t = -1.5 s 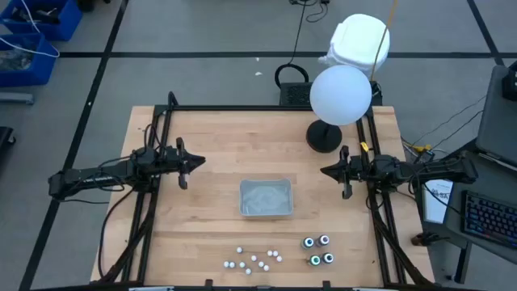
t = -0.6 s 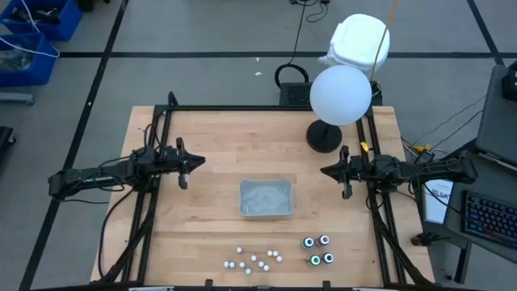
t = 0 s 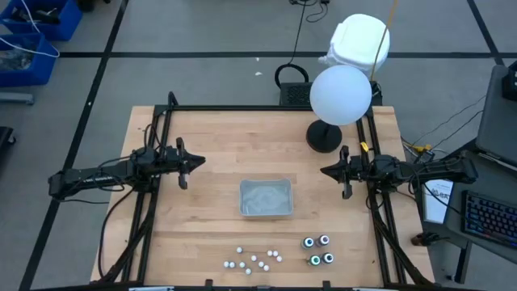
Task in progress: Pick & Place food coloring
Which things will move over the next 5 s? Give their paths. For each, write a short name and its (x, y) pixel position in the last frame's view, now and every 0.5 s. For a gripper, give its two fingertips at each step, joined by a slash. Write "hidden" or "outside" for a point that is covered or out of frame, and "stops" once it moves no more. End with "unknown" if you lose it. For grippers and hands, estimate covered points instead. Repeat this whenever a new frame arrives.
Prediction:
robot's right gripper: (319, 172)/(319, 172) (319, 172)/(319, 172) (319, 172)/(319, 172) (319, 172)/(319, 172) (319, 172)/(319, 172) (320, 170)/(320, 170) (320, 170)/(320, 170) (320, 169)/(320, 169) (326, 177)/(326, 177) (329, 200)/(329, 200) (348, 227)/(348, 227)

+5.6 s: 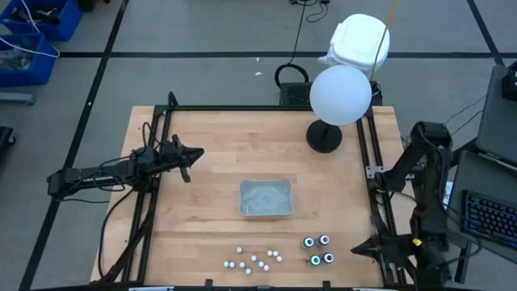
food coloring bottle: (327, 258) (327, 258) (327, 258) (327, 258) (327, 258) (327, 258) (327, 258) (330, 260) (332, 255) (323, 240) (304, 224)
robot's right gripper: (352, 251)/(352, 251) (342, 253)/(341, 248) (338, 257)/(335, 245) (331, 263)/(328, 251) (329, 263)/(326, 252) (328, 264)/(325, 254) (328, 262)/(325, 255) (332, 266)/(329, 259) (341, 259)/(337, 252) (326, 242)/(323, 234) (307, 221)/(304, 214)

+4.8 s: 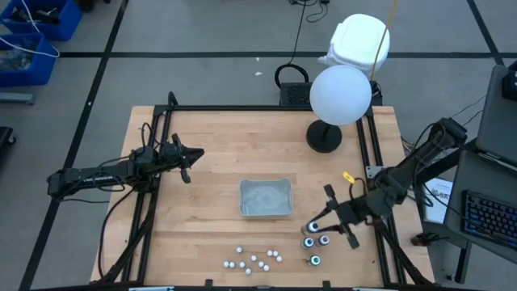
food coloring bottle: (310, 228) (292, 215) (273, 206) (256, 198) (248, 188) (247, 186) stops
robot's right gripper: (313, 229)/(310, 221) (294, 211)/(292, 204) (275, 204)/(273, 197) (254, 202)/(252, 195) (246, 183)/(245, 177) stops

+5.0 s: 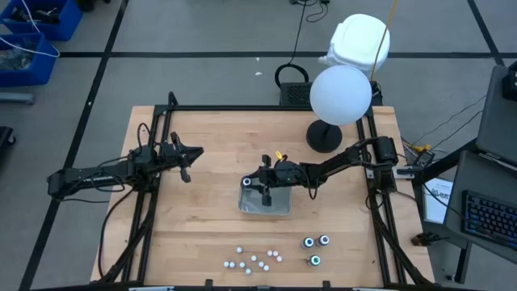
robot's right gripper: (245, 185)/(246, 178) (247, 191)/(247, 181) (269, 208)/(267, 199) (298, 216)/(297, 212) (317, 208)/(317, 208) (327, 202)/(327, 202) (333, 216)/(333, 216) (333, 217)/(333, 217) (333, 234)/(327, 227) (327, 243)/(318, 229) (322, 243)/(315, 229)

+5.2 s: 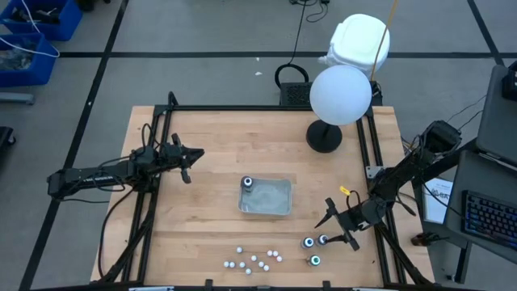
food coloring bottle: (322, 240) (322, 240) (322, 240) (321, 237) (316, 230) (304, 219) (281, 205) (260, 200) (248, 197) stops
robot's right gripper: (322, 243)/(315, 229) (324, 246)/(317, 232) (323, 245)/(317, 235) (323, 243)/(319, 237) (324, 234)/(320, 227) (305, 221)/(302, 214) (281, 206)/(279, 199) (257, 203)/(255, 195) (245, 195)/(244, 189) stops

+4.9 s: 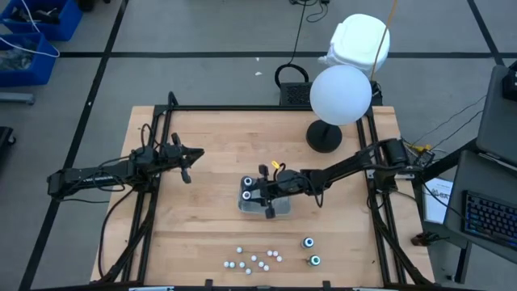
robot's right gripper: (244, 199)/(244, 192) (244, 196)/(244, 190) (245, 197)/(245, 190) (244, 195)/(244, 189) (243, 196)/(243, 189) (243, 198)/(243, 186) (255, 202)/(254, 190) (271, 223)/(271, 223) (277, 218)/(277, 218) (278, 214)/(278, 214) (284, 217)/(284, 217)

